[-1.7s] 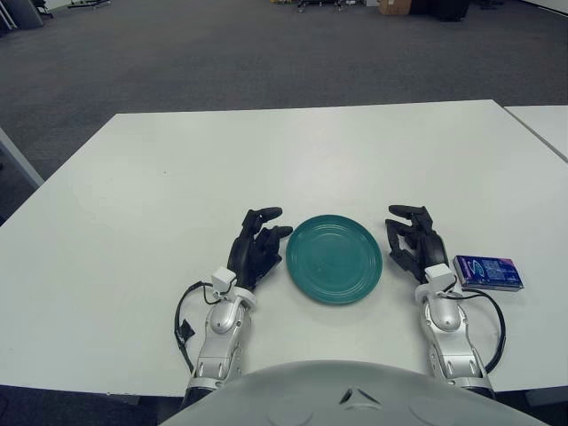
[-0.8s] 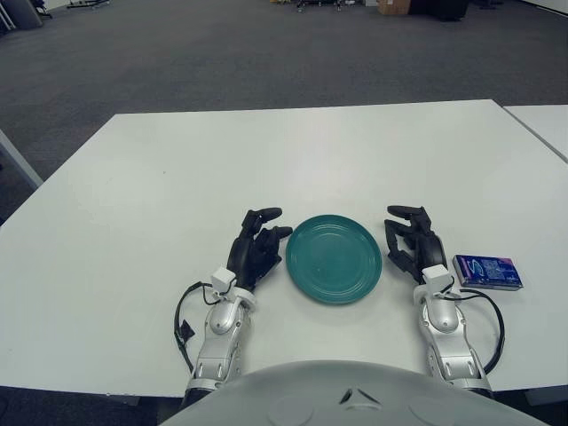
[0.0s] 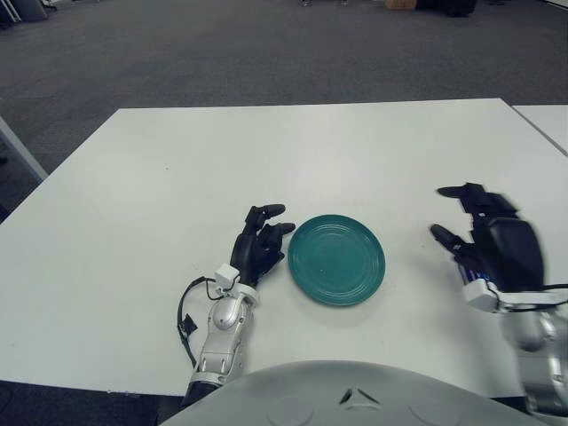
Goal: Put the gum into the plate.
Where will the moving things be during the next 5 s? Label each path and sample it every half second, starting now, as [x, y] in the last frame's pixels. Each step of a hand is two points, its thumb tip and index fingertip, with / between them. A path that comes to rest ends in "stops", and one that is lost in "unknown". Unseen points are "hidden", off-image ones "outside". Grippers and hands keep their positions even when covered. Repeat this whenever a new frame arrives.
blue gum pack: [492, 274] [492, 275] [492, 276] [493, 276] [495, 273] [502, 265] [508, 260] [511, 260] [512, 259] [511, 260] [501, 261]
left robot hand: [280, 225]/[285, 208] [279, 224]/[284, 207] [278, 223]/[283, 207] [276, 222]/[281, 206] [272, 222]/[278, 206] [271, 222]/[277, 206] [269, 223]/[276, 207] stops
right robot hand: [431, 227]/[438, 191] [447, 256]/[450, 212] [463, 285]/[462, 232] [467, 300]/[465, 246] [457, 293]/[459, 248] [464, 278]/[468, 240] [469, 268]/[475, 237] [471, 265]/[478, 241] [472, 263]/[478, 241] [470, 264]/[475, 242] [458, 271]/[464, 243]

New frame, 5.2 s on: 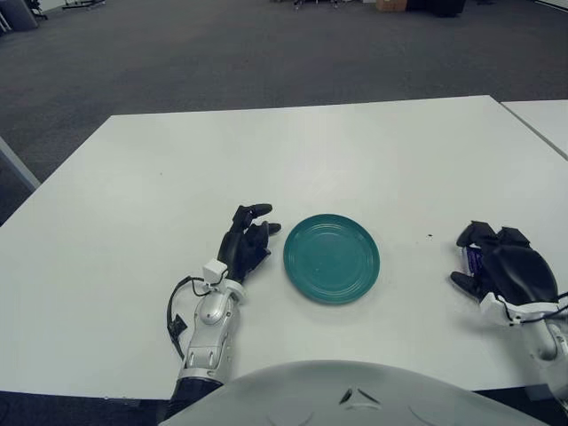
blue gum pack: [496, 261] [486, 232] [459, 227] hidden hidden hidden [407, 261] stops
right robot hand: [451, 275]/[458, 244] [437, 246]/[442, 212] [406, 235]/[410, 213] [381, 237]/[383, 221] [357, 240]/[356, 229] [341, 240]/[338, 235] [358, 234]/[357, 227] [376, 251]/[373, 214] [387, 265]/[380, 207] [387, 272]/[381, 208] [389, 274]/[386, 214]

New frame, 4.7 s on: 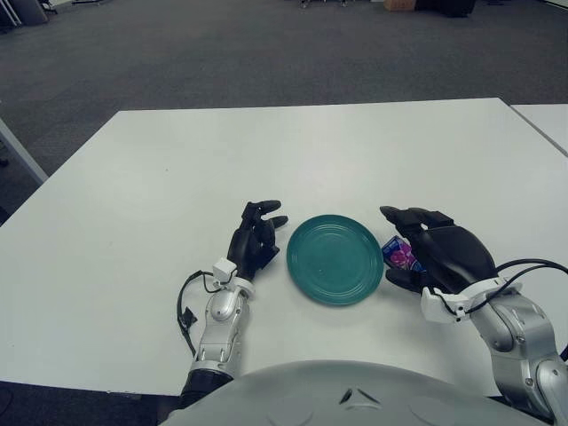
blue gum pack: [408, 263] [408, 262] [408, 262] [409, 261] [410, 261] [410, 261] [410, 263] [409, 261] [409, 255] [409, 248] [408, 246]
right robot hand: [386, 273]/[381, 209] [391, 274]/[389, 217] [396, 276]/[397, 226] [398, 276]/[402, 230] [400, 277]/[406, 233] [401, 280]/[409, 236] [407, 290]/[411, 241] [414, 295]/[415, 243] [416, 286]/[421, 242] [418, 277]/[427, 241] [415, 274]/[427, 241]

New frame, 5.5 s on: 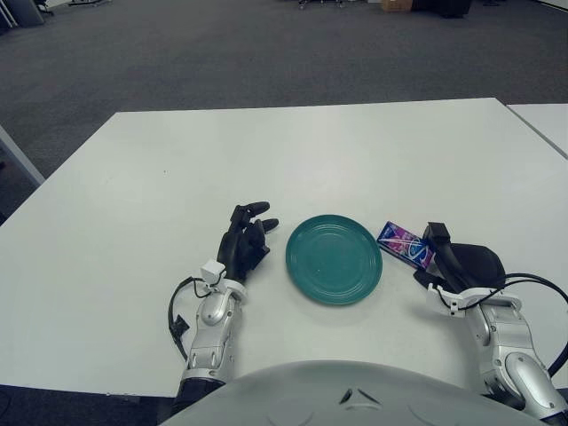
blue gum pack: [408, 246] [407, 246] [410, 236] [410, 230] [394, 237] [395, 240] [397, 241] [399, 246] stops
right robot hand: [414, 274]/[425, 240] [417, 272]/[423, 237] [421, 259]/[423, 224] [423, 246]/[423, 216] [422, 238]/[423, 224] [419, 233]/[421, 222] [418, 234]/[420, 225] [409, 239]/[402, 222] [415, 250]/[390, 216] [422, 261]/[378, 210] [422, 263]/[372, 207]

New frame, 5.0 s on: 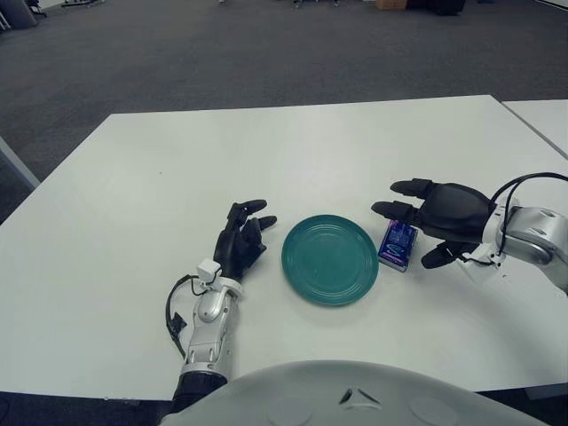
blue gum pack: [399, 246] [399, 246] [399, 246] [399, 246] [399, 247] [400, 249] [402, 252] [404, 255] [405, 256] [406, 239] [409, 210]
left robot hand: [255, 218]/[266, 203] [253, 221]/[264, 205] [249, 224]/[261, 208] [244, 225]/[257, 210] stops
right robot hand: [422, 263]/[372, 207] [415, 267]/[372, 215] [411, 271]/[373, 222] [406, 275]/[373, 228] [404, 278]/[374, 232] [403, 280]/[377, 236] [404, 282]/[381, 239] [406, 281]/[384, 242] [406, 280]/[386, 243] [407, 263]/[389, 226] [407, 234]/[392, 196]

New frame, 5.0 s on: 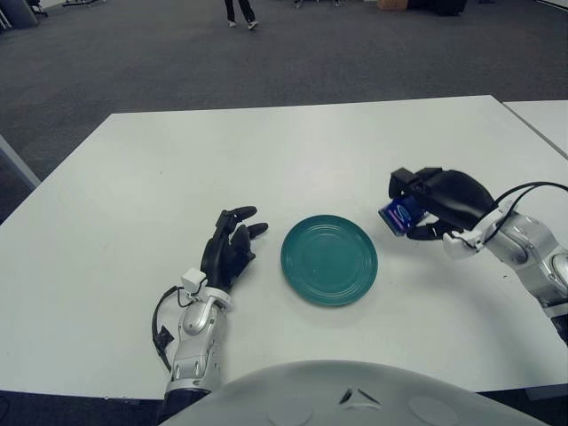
blue gum pack: [409, 210] [397, 201] [382, 203] [355, 214] [344, 229] [339, 239] [331, 251] stops
left robot hand: [243, 225]/[257, 209] [246, 224]/[258, 209] [246, 224]/[258, 209] [248, 223]/[260, 207] [250, 224]/[262, 209] [250, 225]/[263, 209] [252, 225]/[263, 209] [253, 225]/[265, 208] [253, 226]/[265, 209] stops
right robot hand: [407, 234]/[392, 196] [396, 226]/[380, 186] [382, 228]/[366, 187] [357, 235]/[338, 199] [347, 247]/[327, 213] [345, 256]/[324, 223] [342, 259]/[313, 215] [338, 239]/[319, 182] [379, 208]/[379, 181] [415, 210]/[412, 197] [415, 217]/[414, 202]

